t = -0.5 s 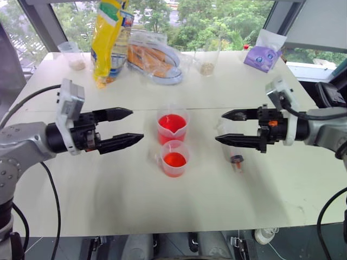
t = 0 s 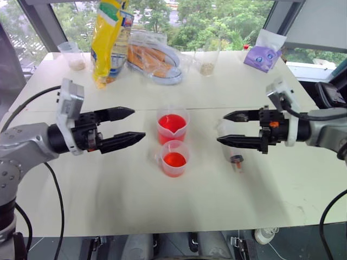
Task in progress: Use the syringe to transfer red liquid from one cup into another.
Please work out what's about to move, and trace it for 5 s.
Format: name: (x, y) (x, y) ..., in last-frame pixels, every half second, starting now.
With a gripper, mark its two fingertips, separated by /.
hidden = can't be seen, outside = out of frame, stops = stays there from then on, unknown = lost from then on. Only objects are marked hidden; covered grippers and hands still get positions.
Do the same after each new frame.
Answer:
clear plastic syringe: (230, 145) (230, 145) (230, 145) (231, 144) (229, 135) (212, 115) (182, 94) (170, 101) stops
left gripper: (135, 111)/(146, 134) (141, 112)/(152, 135) (147, 114)/(158, 136) (148, 116)/(159, 139) (142, 110)/(154, 133) (139, 97)/(150, 120) (139, 84)/(149, 107) (147, 75)/(158, 97) (158, 73)/(170, 93) (162, 78)/(169, 86) (163, 77)/(169, 82)
right gripper: (223, 118)/(216, 139) (223, 123)/(217, 136) (222, 129)/(219, 133) (222, 129)/(219, 133) (220, 124)/(216, 128) (205, 103)/(199, 108) (181, 79)/(170, 88) (171, 89)/(158, 101) stops

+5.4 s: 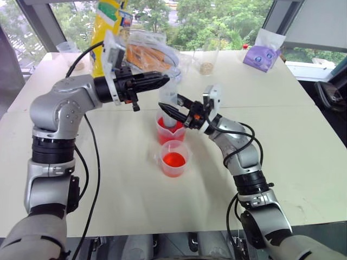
clear plastic syringe: (169, 100) (169, 100) (172, 107) (176, 114) (177, 121) (177, 124) (176, 123) (175, 122) (173, 123) (177, 116) (195, 85)
left gripper: (163, 74)/(170, 79) (163, 71)/(170, 75) (154, 71)/(162, 81) (145, 71)/(154, 87) (141, 73)/(149, 93) (166, 73)/(170, 93) (168, 78)/(173, 92) (169, 83)/(177, 90) (166, 87)/(173, 94) (165, 86)/(170, 103) (145, 93)/(151, 112)
right gripper: (171, 93)/(158, 103) (171, 93)/(158, 104) (174, 99)/(162, 111) (177, 105)/(165, 118) (178, 112)/(166, 126) (178, 115)/(166, 129) (177, 114)/(165, 128) (176, 113)/(164, 127) (173, 111)/(161, 124) (177, 101)/(165, 114) (195, 68)/(184, 74)

